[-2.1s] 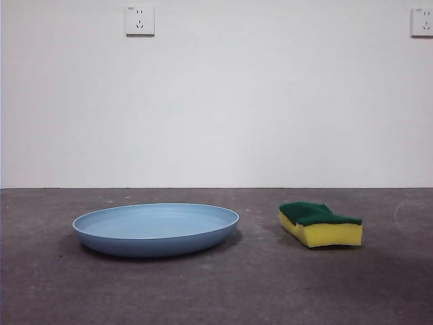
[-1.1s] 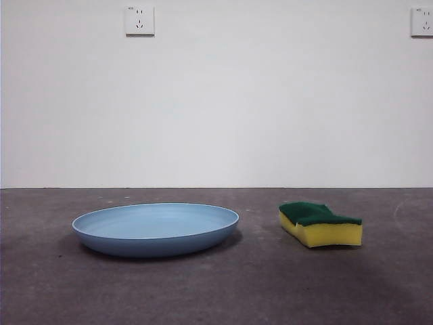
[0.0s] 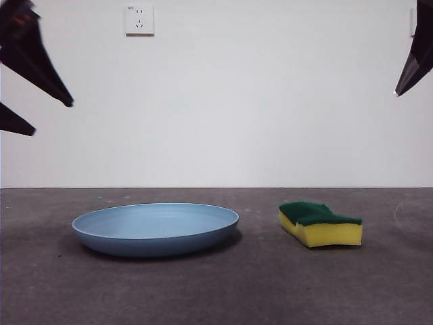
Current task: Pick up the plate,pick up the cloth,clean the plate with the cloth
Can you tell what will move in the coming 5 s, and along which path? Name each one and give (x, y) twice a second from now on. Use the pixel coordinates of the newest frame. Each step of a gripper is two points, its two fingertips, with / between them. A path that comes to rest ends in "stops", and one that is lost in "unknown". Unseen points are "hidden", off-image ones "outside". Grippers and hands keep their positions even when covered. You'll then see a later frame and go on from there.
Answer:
blue plate: (156, 230) (156, 230) (156, 229) (152, 202) (138, 151) (137, 151) (134, 155) (142, 160) (229, 152) (232, 153) (215, 164)
yellow and green sponge: (319, 225) (319, 225) (319, 225) (319, 225) (319, 225) (319, 225) (327, 221) (289, 153) (247, 107) (189, 134) (271, 160)
left gripper: (33, 132)/(70, 104) (59, 183)/(98, 174) (77, 226)/(106, 223) (89, 186)/(96, 186) (77, 125)/(85, 126) (76, 125)/(84, 125) (73, 127)/(80, 127) (82, 131)/(89, 132) (154, 136)/(161, 135) (156, 132)/(163, 129) (144, 137)/(151, 137)
right gripper: (396, 94)/(432, 129) (396, 94)/(432, 129) (388, 89)/(432, 124) (343, 98)/(403, 124) (290, 160)/(345, 166) (292, 209)/(343, 206) (305, 235)/(334, 219) (276, 164)/(294, 154) (230, 120)/(249, 111) (171, 152)/(191, 139) (261, 176)/(277, 165)

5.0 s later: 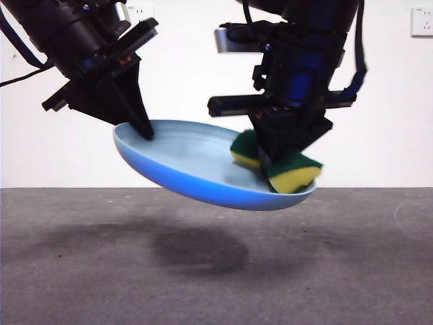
blue plate: (214, 165) (232, 134) (219, 156) (224, 148) (198, 168) (161, 212) (155, 226) stops
yellow and green sponge: (275, 162) (179, 122) (270, 168) (227, 128) (208, 137) (259, 122) (301, 98) (316, 141) (311, 211) (298, 223) (290, 224)
left gripper: (143, 138)/(150, 137) (153, 119)/(159, 116) (148, 131)/(154, 129) (149, 134)/(155, 132) (130, 145)/(136, 144) (106, 183)/(113, 182) (94, 186)/(123, 187) (90, 136)/(146, 137) (105, 77)/(164, 74) (106, 71)/(165, 69) (101, 72)/(160, 73)
right gripper: (265, 178)/(281, 167) (163, 137)/(184, 128) (259, 188)/(276, 173) (216, 142)/(233, 132) (192, 157)/(212, 142) (243, 141)/(265, 126) (286, 116)/(306, 102) (304, 155)/(321, 143) (301, 224)/(317, 213) (278, 237)/(328, 227) (271, 201)/(334, 202)

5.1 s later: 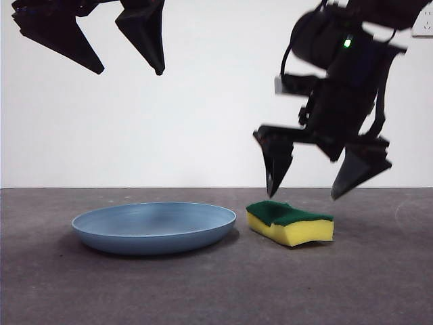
left gripper: (101, 72)/(160, 73) (91, 75)/(115, 78) (61, 73)/(65, 70) (17, 83)/(20, 79) outside outside outside outside outside outside outside
right gripper: (271, 196)/(334, 198) (290, 111)/(326, 114) (314, 45)/(317, 46) (346, 79)/(349, 83) (351, 87)/(354, 92) (351, 87)/(354, 92) (351, 87)/(354, 92) (351, 87)/(354, 92) (351, 87)/(354, 92) (354, 84)/(357, 89) (369, 71)/(372, 76)

